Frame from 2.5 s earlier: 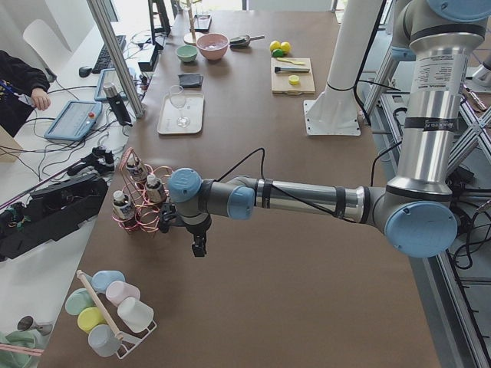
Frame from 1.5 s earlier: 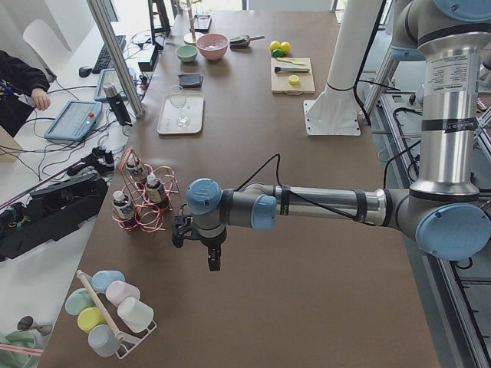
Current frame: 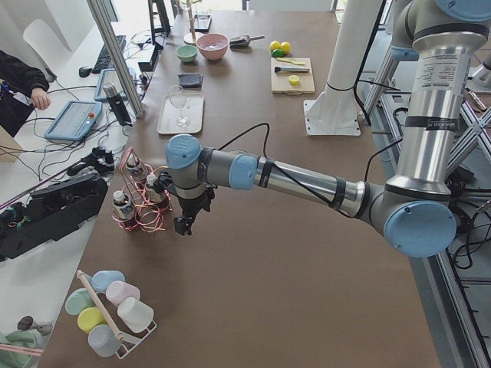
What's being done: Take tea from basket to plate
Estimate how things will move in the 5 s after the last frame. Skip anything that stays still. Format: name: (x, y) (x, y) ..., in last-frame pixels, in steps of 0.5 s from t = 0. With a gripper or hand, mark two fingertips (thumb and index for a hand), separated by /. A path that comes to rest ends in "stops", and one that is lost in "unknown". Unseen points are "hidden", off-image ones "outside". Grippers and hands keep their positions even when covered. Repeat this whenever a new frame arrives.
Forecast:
robot's left gripper: (190, 234)/(207, 213) (159, 209)/(181, 193) (146, 194)/(173, 185) (134, 177)/(162, 173) (119, 173)/(147, 170) (115, 169)/(143, 166) (114, 160)/(142, 158) (115, 157)/(142, 157) (115, 160)/(140, 160) (121, 163)/(136, 162) (125, 159)/(132, 159)
robot's right gripper: outside outside outside outside stops

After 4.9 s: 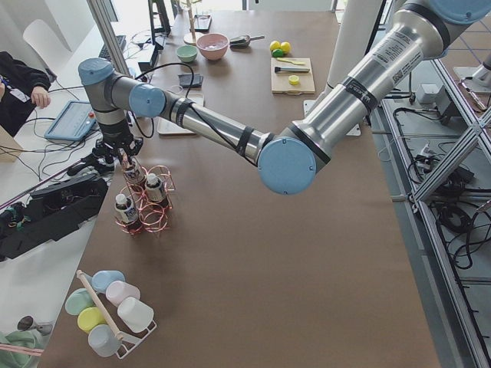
copper wire basket: (144, 196) (151, 186) (158, 176) (177, 164) (197, 152) (199, 147) (202, 142) (216, 141) (230, 134) (242, 125) (253, 116)
tea bottle with white cap: (134, 174) (140, 165) (145, 155) (164, 144) (183, 133) (186, 127) (189, 122) (204, 122) (217, 118) (228, 109) (238, 101)
tea bottle with white cap: (128, 213) (134, 203) (140, 193) (160, 181) (182, 169) (184, 163) (185, 158) (201, 155) (218, 148) (235, 139) (250, 130)
tea bottle with white cap: (156, 192) (163, 182) (169, 171) (188, 160) (209, 149) (210, 144) (212, 139) (226, 137) (240, 130) (252, 120) (263, 111)
robot's left gripper: (124, 162)/(131, 162) (133, 143)/(140, 143) (141, 130)/(148, 129) (162, 118)/(169, 117) (184, 109)/(191, 109) (193, 108)/(200, 108) (193, 102)/(200, 102) (201, 100)/(207, 99) (227, 93)/(233, 92) (242, 90)/(248, 89) (255, 86)/(260, 84)

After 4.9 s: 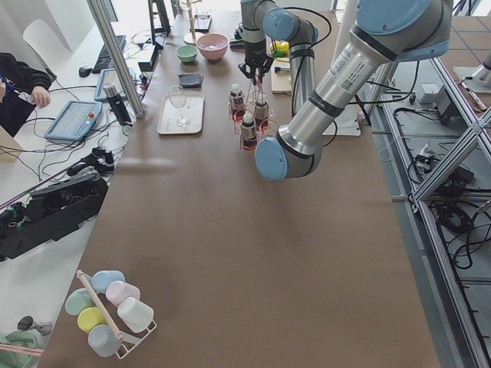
copper wire basket: (252, 117) (258, 113) (264, 109) (267, 103) (271, 99) (273, 101) stops
tea bottle with white cap: (237, 102) (243, 99) (248, 97) (253, 92) (256, 89) (259, 94) stops
tea bottle with white cap: (249, 131) (255, 127) (261, 122) (266, 117) (270, 113) stops
tea bottle with white cap: (262, 112) (267, 108) (273, 104) (277, 99) (281, 96) (283, 98) stops
person's hand: (35, 103)/(41, 107) (35, 103)/(41, 107) (32, 101)/(38, 105) (15, 86)/(16, 90) (3, 75)/(1, 79) outside outside outside (3, 98)/(1, 105) (13, 101)/(12, 107) (24, 104)/(25, 111)
robot's left gripper: (254, 87)/(259, 85) (261, 81)/(266, 79) (267, 75)/(271, 73) (272, 72)/(277, 71) (274, 70)/(278, 68) (272, 71)/(276, 69) stops
robot's right gripper: (258, 1)/outside (258, 1)/outside (258, 1)/outside (258, 1)/outside (253, 1)/outside (237, 6)/outside (232, 25)/(235, 15) (235, 39)/(241, 30) (243, 57)/(250, 48) (247, 78)/(254, 68) (255, 84)/(260, 75)

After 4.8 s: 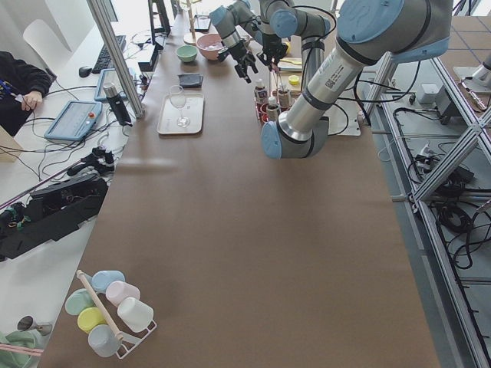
copper wire basket: (274, 103) (274, 103) (274, 103) (274, 103) (273, 103) (273, 103) (265, 97) (256, 91) (258, 95) (227, 115) (195, 136)
tea bottle with white cap: (261, 97) (261, 97) (261, 95) (254, 91) (233, 82) (213, 73) (197, 70) (187, 76) (181, 83) (181, 85) (180, 88)
tea bottle with white cap: (273, 113) (273, 113) (273, 113) (273, 113) (272, 113) (272, 113) (263, 111) (253, 107) (256, 109) (222, 131) (189, 153)
tea bottle with white cap: (284, 100) (284, 100) (284, 100) (284, 100) (283, 100) (283, 100) (274, 95) (265, 88) (267, 91) (235, 111) (203, 131)
person's hand: (23, 103)/(24, 110) (25, 105)/(27, 112) (26, 105)/(28, 112) (26, 106)/(29, 113) stops
robot's left gripper: (270, 72)/(275, 70) (270, 72)/(275, 70) (270, 72)/(275, 70) (270, 72)/(274, 70) (270, 73)/(274, 71) (270, 73)/(274, 71) (266, 69)/(271, 68) (263, 62)/(267, 60) (250, 63)/(254, 61) (226, 74)/(231, 72) (194, 93)/(200, 91)
robot's right gripper: (251, 83)/(257, 73) (258, 85)/(263, 77) (259, 83)/(261, 80) (259, 80)/(261, 77) (240, 62)/(244, 59) (211, 52)/(215, 49) (193, 49)/(197, 47) (184, 58)/(187, 56) (180, 69)/(182, 66) (182, 73)/(183, 69) (183, 74)/(184, 70)

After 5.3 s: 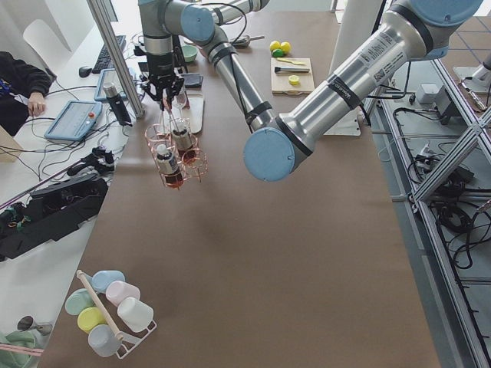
copper wire basket: (176, 149) (161, 165) (147, 181) (142, 187) (144, 187) (146, 187) (147, 186) stops
tea bottle with white cap: (169, 166) (150, 183) (132, 199) (126, 205) (127, 204) (128, 203) (128, 201) stops
tea bottle with white cap: (184, 143) (170, 159) (156, 175) (152, 182) (154, 182) (155, 182) (156, 181) stops
person's hand: (28, 109)/(31, 116) (23, 100)/(25, 107) (17, 91)/(19, 98) (12, 86)/(13, 92) (8, 83)/(8, 88) (4, 80)/(2, 85) stops
robot's left gripper: (169, 108)/(175, 106) (128, 139)/(135, 138) (114, 150)/(121, 150) (116, 151)/(123, 152) (119, 151)/(126, 152) (121, 152)/(128, 153) (122, 153)/(129, 153) (123, 153)/(130, 154) (123, 153)/(131, 154) (114, 149)/(138, 151) (100, 162)/(131, 162)
robot's right gripper: (182, 73)/(183, 68) (185, 62)/(186, 53) (210, 40)/(209, 33) (236, 16)/(233, 10) outside outside outside (248, 0)/outside (246, 2)/outside (245, 5)/outside (245, 7)/(244, 1)

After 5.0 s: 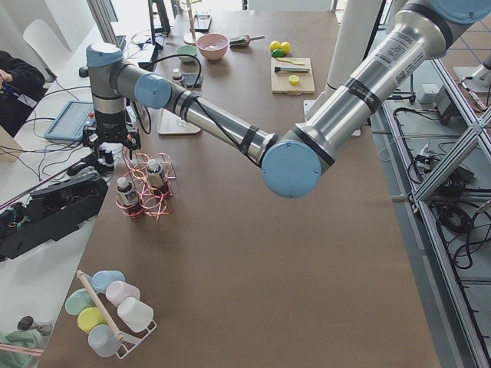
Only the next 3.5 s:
robot's left gripper: (101, 165)/(132, 165) (134, 231)/(161, 214) (176, 248)/(185, 221) (191, 259)/(196, 234) (203, 271)/(206, 245) (205, 275)/(209, 249) (205, 274)/(209, 248) (208, 277)/(211, 251)

